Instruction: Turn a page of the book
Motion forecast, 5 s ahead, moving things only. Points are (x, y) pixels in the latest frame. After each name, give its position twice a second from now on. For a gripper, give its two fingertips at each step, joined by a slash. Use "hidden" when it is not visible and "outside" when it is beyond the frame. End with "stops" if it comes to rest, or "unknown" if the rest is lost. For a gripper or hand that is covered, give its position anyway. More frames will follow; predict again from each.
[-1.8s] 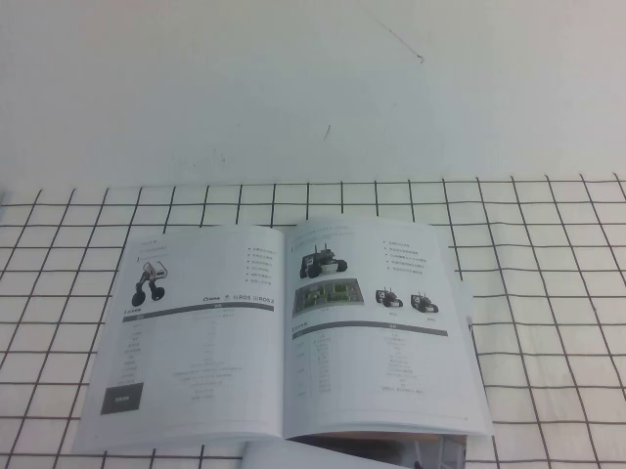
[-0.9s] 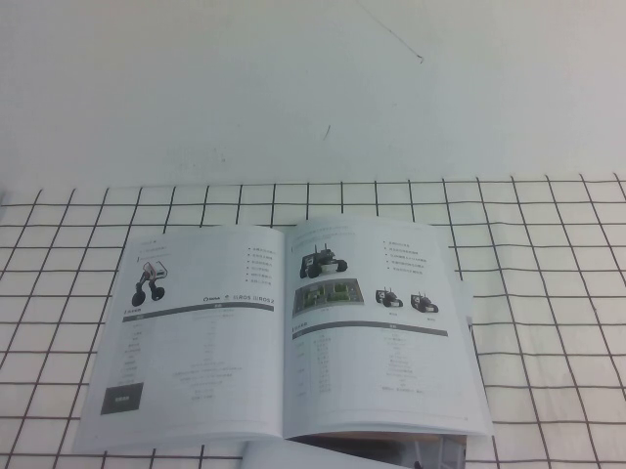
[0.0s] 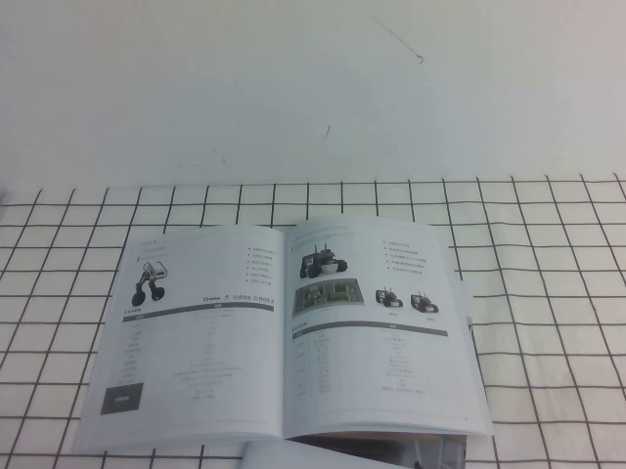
printed book page: (377, 325) (377, 325) (377, 325) (377, 325) (377, 325) (377, 325) (377, 325) (377, 325) (376, 323) (372, 320) (361, 310)
robot's left gripper: outside outside outside outside outside (159, 255)/(159, 255) (268, 322)/(268, 322) (255, 353)/(255, 353) (249, 360)/(249, 360) stops
robot's right gripper: outside outside outside outside outside outside (590, 371)/(590, 371) (489, 306)/(490, 306) (417, 301)/(448, 293) (419, 309)/(451, 305) (414, 320)/(447, 319)

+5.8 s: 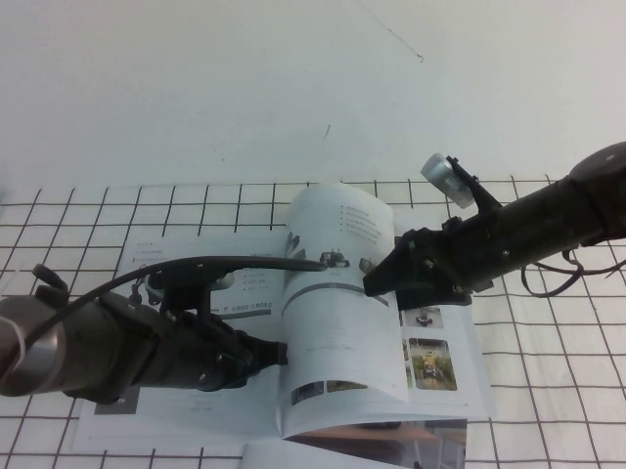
printed book page: (342, 293) (334, 267) (334, 270) (331, 270) (318, 268) (317, 268) (312, 263) (279, 260) (250, 265) (239, 270) (235, 269)
robot's left gripper: (249, 364)/(249, 364) (249, 364)/(249, 364) (245, 350)/(245, 350) (261, 271)/(261, 271) (295, 369)/(295, 369) (371, 389)/(371, 389) (363, 338)/(363, 338) (311, 326)/(311, 326) (266, 317)/(266, 317) (270, 303)/(270, 303) (259, 298)/(259, 298)
robot's right gripper: (369, 288)/(396, 300) (347, 246)/(362, 265) (344, 215)/(355, 236) (337, 215)/(348, 237) (321, 214)/(331, 234) (321, 212)/(331, 232) (321, 212)/(331, 232) (321, 211)/(331, 231) (362, 271)/(365, 271) (351, 317)/(352, 316) (359, 342)/(359, 342)

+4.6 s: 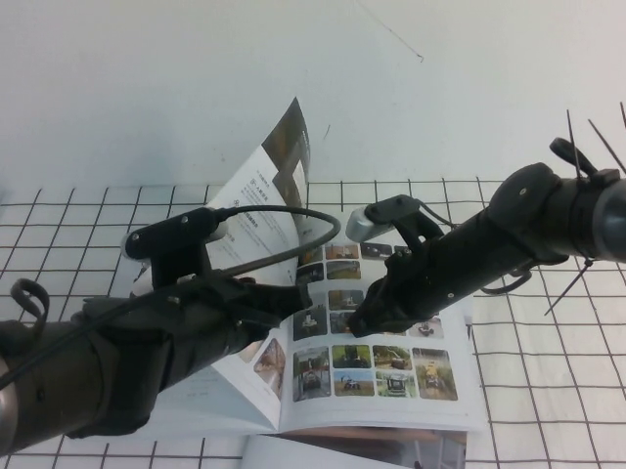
printed book page: (238, 272) (235, 269) (208, 271) (199, 292) (190, 313) (186, 323) stops
robot's left gripper: (261, 298)/(261, 298) (251, 297)/(252, 297) (207, 301)/(207, 301) (212, 301)/(212, 301) (223, 338)/(224, 338) (220, 357)/(220, 357) (201, 255)/(201, 255) outside (40, 208)/(40, 208) (172, 359)/(172, 359) (172, 359)/(172, 359)
robot's right gripper: (355, 329)/(355, 329) (361, 347)/(361, 346) (367, 350)/(367, 350) (368, 350)/(368, 350) (369, 353)/(369, 353) (369, 353)/(369, 353) (384, 246)/(384, 246) (538, 180)/(539, 180) outside outside outside

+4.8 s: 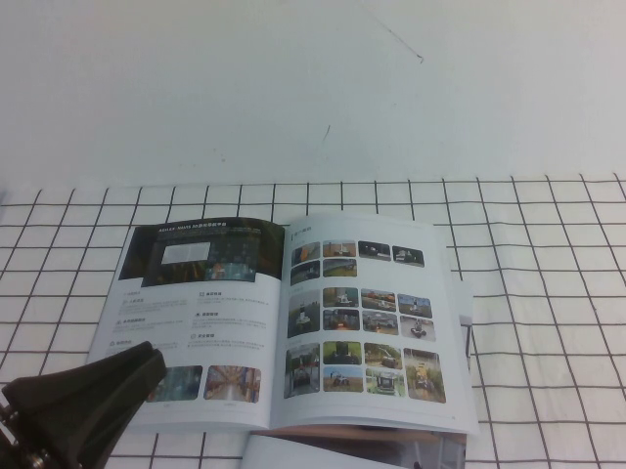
robot's left gripper: (172, 359)/(172, 359) (172, 359)/(172, 359) (70, 315)/(70, 315) outside outside outside outside outside outside stops

